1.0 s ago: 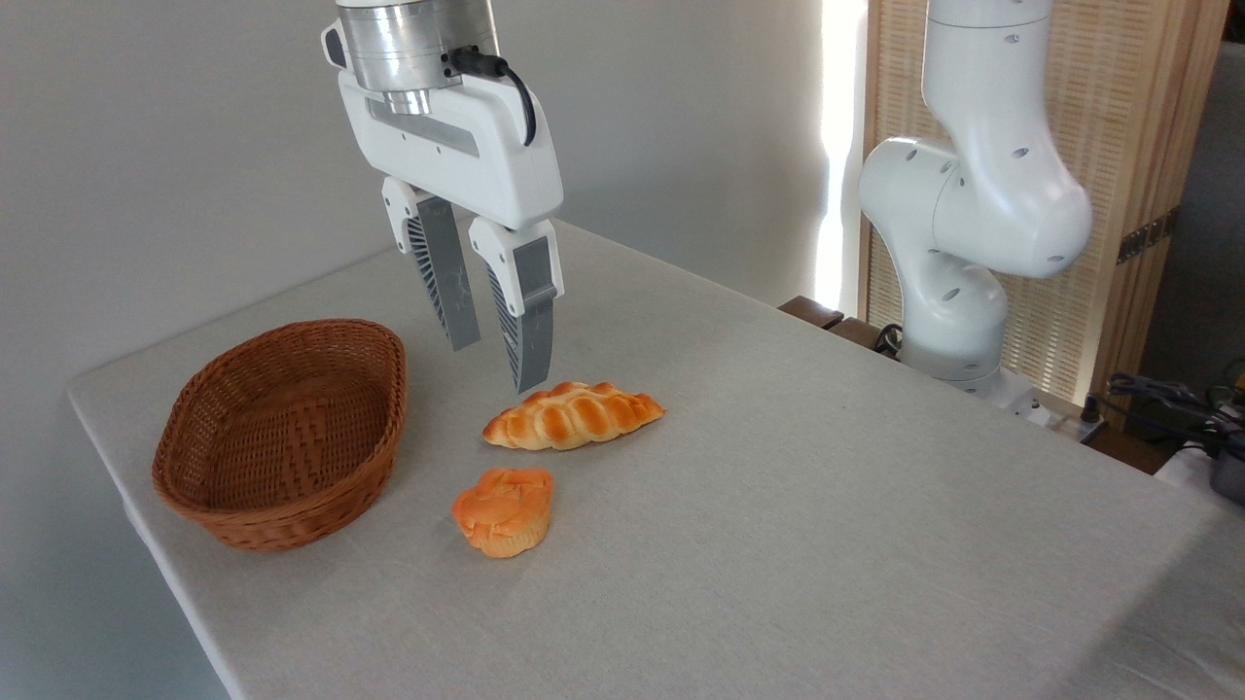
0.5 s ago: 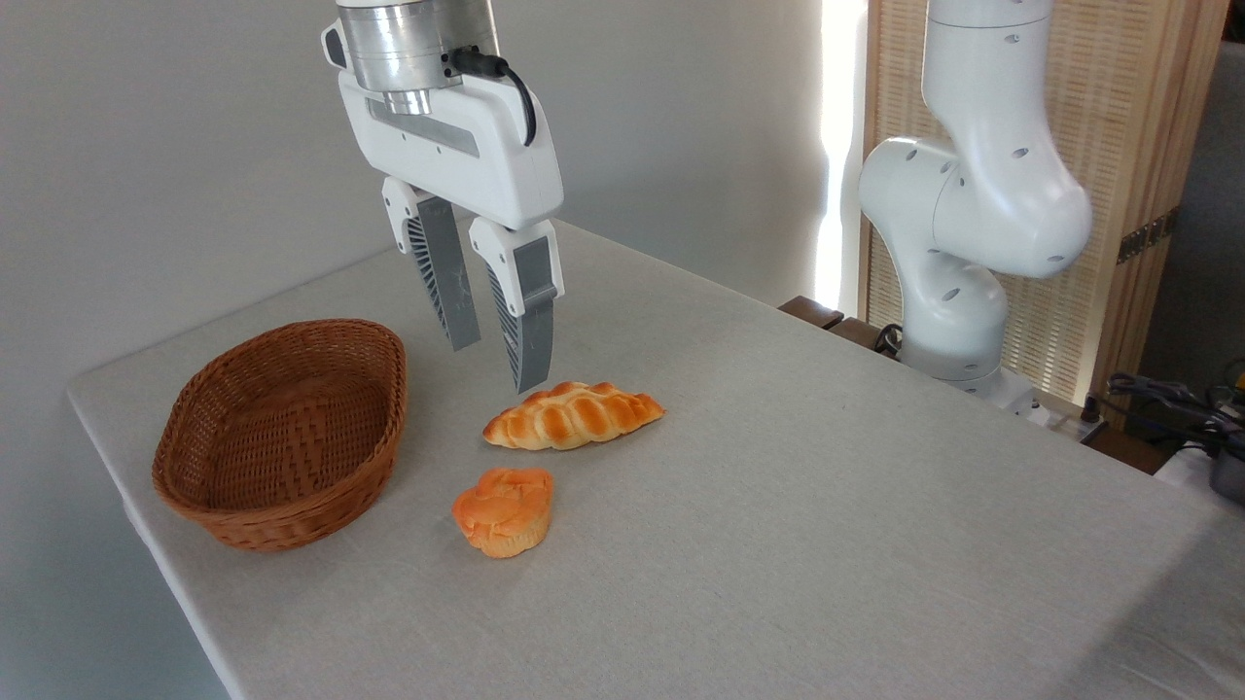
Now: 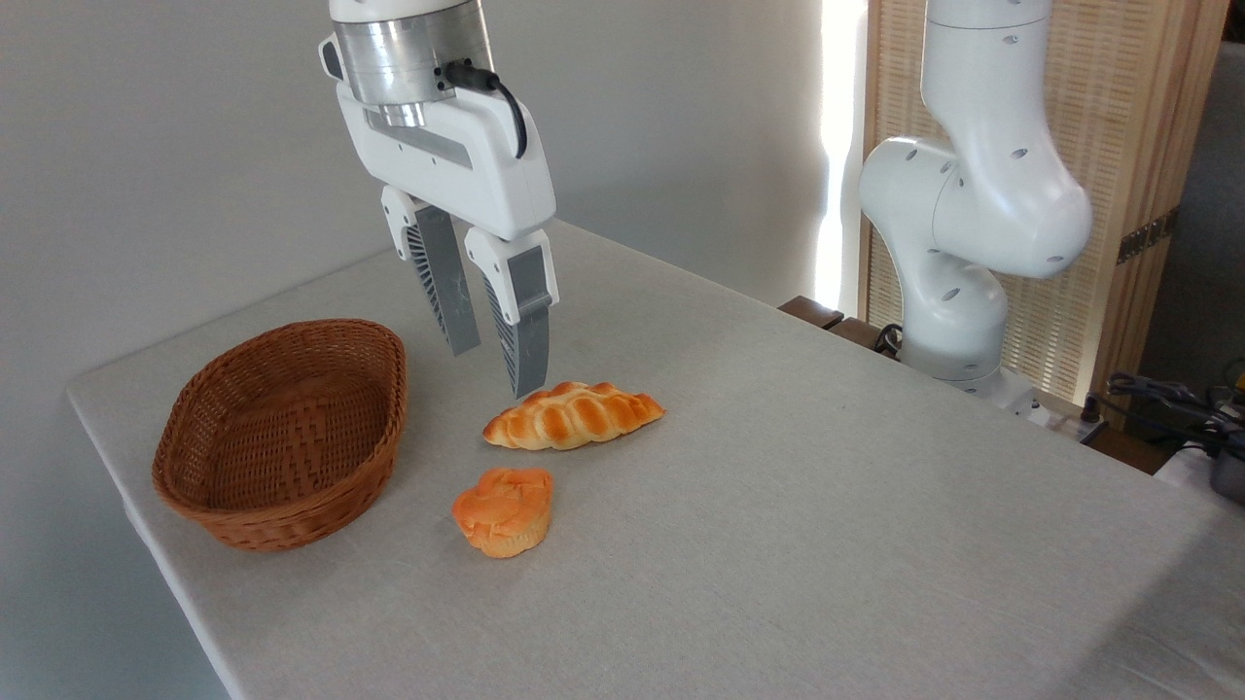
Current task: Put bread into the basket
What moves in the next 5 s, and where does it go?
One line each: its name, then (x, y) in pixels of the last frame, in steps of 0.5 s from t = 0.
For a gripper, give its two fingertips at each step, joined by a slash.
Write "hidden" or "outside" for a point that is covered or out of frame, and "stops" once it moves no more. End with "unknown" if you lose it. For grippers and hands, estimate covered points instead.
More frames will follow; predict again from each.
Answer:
round orange muffin: (504, 511) (504, 511) (504, 511) (503, 511) (503, 510) (502, 509) (502, 509) (500, 508) (452, 480) (371, 410) (278, 418)
white gripper with gray fingers: (465, 350)/(529, 393) (458, 376)/(500, 424) (463, 428)/(489, 481) (470, 447)/(493, 502) (476, 457)/(498, 513) (482, 467)/(504, 523) (489, 483)/(497, 513) (489, 483)/(495, 507) (443, 450)/(446, 471) (368, 382)/(368, 399) (274, 391)/(280, 408)

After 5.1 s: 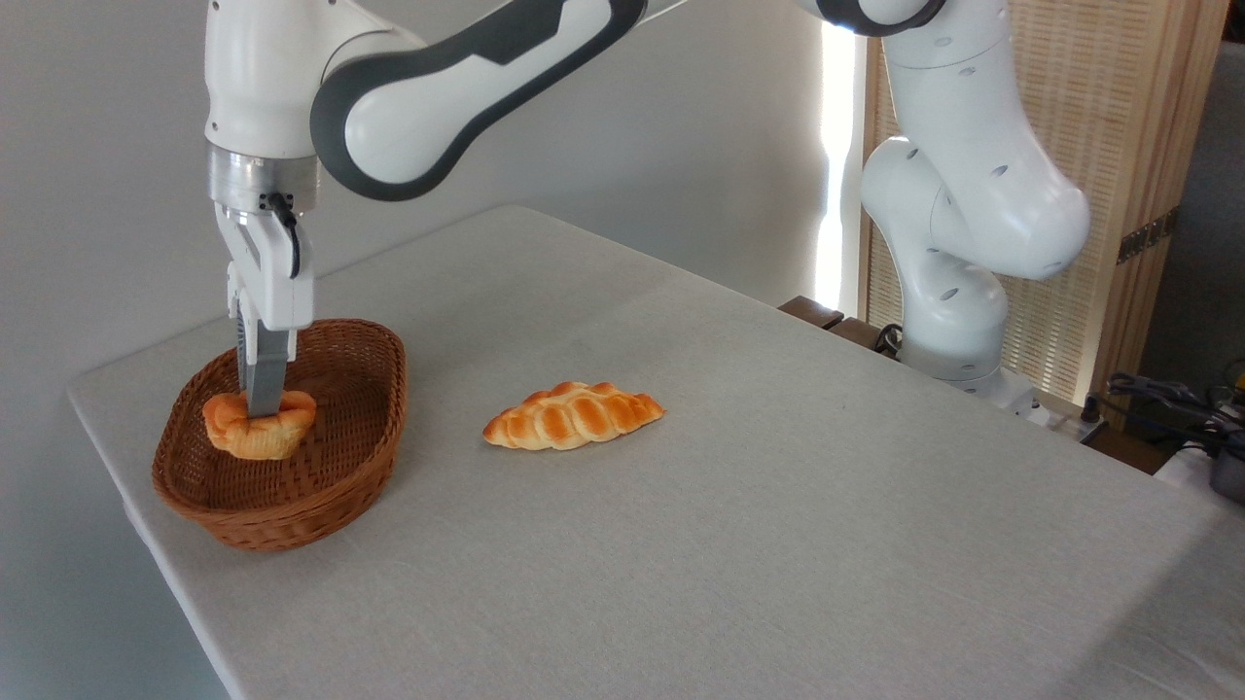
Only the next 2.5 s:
round orange muffin: (259, 424) (275, 436) (284, 443) stops
white gripper with gray fingers: (255, 397)/(263, 414) (256, 402)/(272, 436) (302, 381)/(334, 425) (416, 321)/(475, 366) (446, 317)/(507, 362) (463, 315)/(527, 360)

